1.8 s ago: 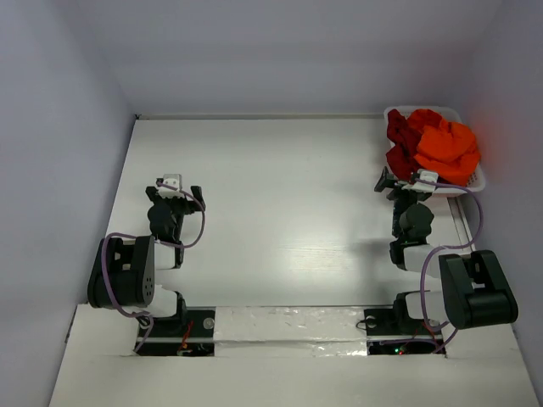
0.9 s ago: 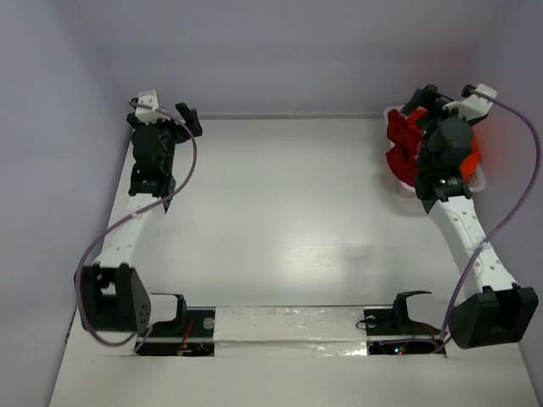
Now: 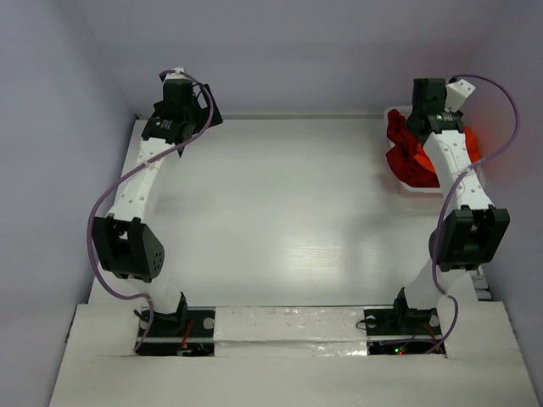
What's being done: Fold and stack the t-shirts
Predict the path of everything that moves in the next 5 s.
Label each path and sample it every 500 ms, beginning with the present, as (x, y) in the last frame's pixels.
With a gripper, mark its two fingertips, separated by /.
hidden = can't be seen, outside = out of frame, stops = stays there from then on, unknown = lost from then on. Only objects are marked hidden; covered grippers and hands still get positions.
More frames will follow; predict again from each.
orange t-shirt: (445, 147) (445, 147) (445, 147) (445, 147) (445, 147) (445, 148) (374, 126) (242, 165) (271, 186) (294, 203) (294, 203)
robot's left gripper: (185, 126)/(216, 115) (189, 123)/(221, 113) (192, 124)/(224, 114) (195, 124)/(228, 115) (196, 125)/(229, 115) (196, 125)/(229, 116) (202, 131)/(234, 122) (206, 151)/(238, 142) (203, 140)/(235, 130) (203, 140)/(235, 129) (208, 142)/(240, 131)
robot's right gripper: (423, 124)/(438, 134) (418, 147)/(430, 155) (426, 146)/(437, 153) (420, 142)/(433, 149) (418, 142)/(430, 149) (426, 146)/(426, 146) (381, 74)/(381, 74) (302, 83)/(302, 83) (280, 121)/(280, 121) (277, 145)/(277, 145) (287, 142)/(287, 142)

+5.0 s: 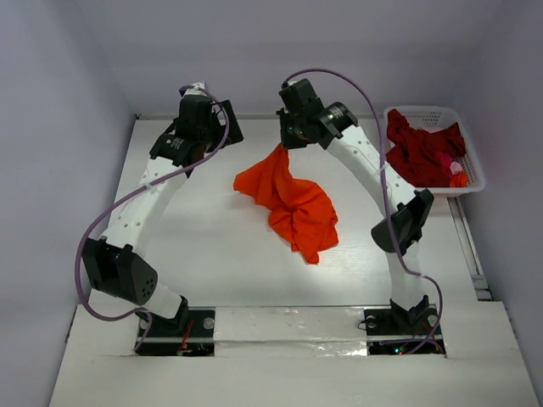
robot's left gripper: (208, 142)/(240, 131) (214, 148)/(245, 138) (218, 148)/(250, 139) (217, 144)/(249, 135) (216, 145)/(249, 136) (216, 146)/(248, 138) stops
robot's right gripper: (287, 142)/(287, 142) (306, 132)/(306, 132) (315, 132)/(347, 131) (310, 232)/(330, 227) (296, 251)/(314, 246) (301, 265)/(320, 261) (304, 261)/(323, 259) (304, 256)/(322, 257) (305, 254)/(319, 257) (312, 259)/(325, 263) (314, 256)/(326, 262)

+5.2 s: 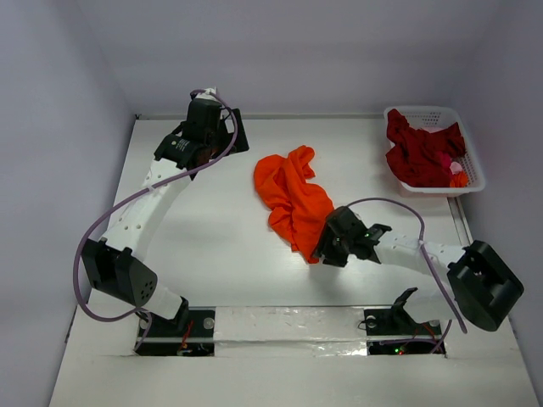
orange t-shirt: (295, 202) (295, 202) (295, 202) (295, 202) (295, 200) (295, 195) (297, 173) (333, 144) (395, 181) (344, 192) (297, 174)
robot's left gripper: (212, 149)/(245, 142) (211, 149)/(244, 143) (210, 149)/(243, 143) (209, 148)/(242, 141) (208, 148)/(242, 141) (205, 148)/(239, 141) (202, 164)/(236, 157) (200, 166)/(233, 158) (202, 167)/(236, 159) (203, 169)/(236, 161) (207, 173)/(239, 164)
robot's right gripper: (312, 254)/(324, 260) (316, 254)/(322, 258) (310, 254)/(315, 257) (317, 257)/(317, 257) (312, 227)/(312, 227) (295, 133)/(295, 133) (308, 73)/(308, 73) outside outside (325, 48)/(325, 48) (298, 79)/(310, 78)

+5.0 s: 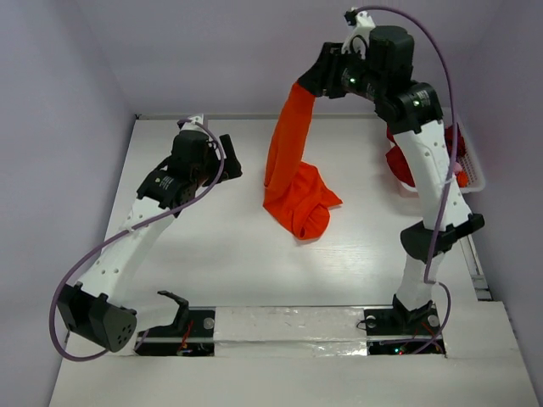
orange t-shirt: (297, 174) (301, 192) (301, 192) (301, 192) (301, 192) (301, 192) (301, 192) (301, 193) (301, 193) (301, 194) (297, 185)
robot's left gripper: (207, 173)/(239, 164) (217, 173)/(249, 166) (245, 188)/(277, 185) (257, 184)/(288, 182) (287, 164)/(316, 164) (299, 157)/(327, 160) (319, 173)/(343, 178) (330, 171)/(345, 174) (318, 176)/(335, 180) (320, 179)/(321, 180) (314, 143)/(316, 143)
robot's right gripper: (297, 79)/(310, 78) (302, 139)/(330, 138) (309, 166)/(334, 168) (317, 186)/(332, 188) (328, 163)/(344, 168) (370, 143)/(387, 153) (375, 152)/(394, 162) (373, 162)/(391, 171) (371, 162)/(389, 171) (369, 161)/(386, 170) (362, 164)/(379, 173)

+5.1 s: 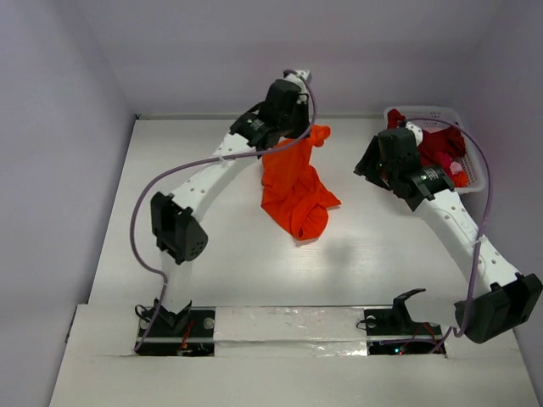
orange t-shirt: (296, 182) (287, 183) (272, 188) (253, 191) (249, 194) stops
robot's left gripper: (307, 127)/(309, 128) (236, 138)/(238, 138) (192, 140)/(194, 139) (168, 142)/(170, 141) (155, 172)/(175, 150) (175, 174)/(194, 151) (171, 166)/(191, 143) stops
robot's right gripper: (360, 165)/(376, 173) (344, 159)/(360, 165) (337, 161)/(352, 166) (331, 166)/(346, 170) (318, 170)/(338, 174) (301, 174)/(318, 179) (312, 167)/(327, 172) (313, 176)/(327, 180) (310, 180)/(324, 183) (303, 184)/(317, 187) (310, 186)/(310, 186)

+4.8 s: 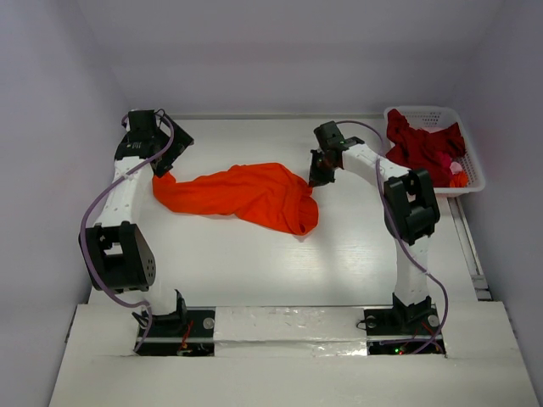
orange t-shirt: (246, 197) (247, 195) (258, 173) (267, 169) (305, 150) (319, 174) (311, 174) (314, 176) (320, 179) (326, 182) (328, 184)
robot's left gripper: (171, 165)/(191, 142) (172, 165)/(192, 142) (174, 165)/(195, 142) (180, 164)/(201, 142) (195, 167)/(219, 147) (197, 168)/(220, 148) (205, 172)/(229, 153) (224, 192)/(250, 177) (238, 207)/(265, 195) (240, 200)/(267, 188) (244, 206)/(270, 195)
robot's right gripper: (310, 186)/(310, 186) (307, 161)/(307, 161) (309, 119)/(309, 119) (312, 123)/(312, 123) (324, 64)/(324, 64) (316, 73)/(316, 73) (321, 69)/(321, 69) (339, 73)/(339, 73) (374, 84)/(374, 84) (397, 102)/(397, 102) (403, 104)/(403, 104)

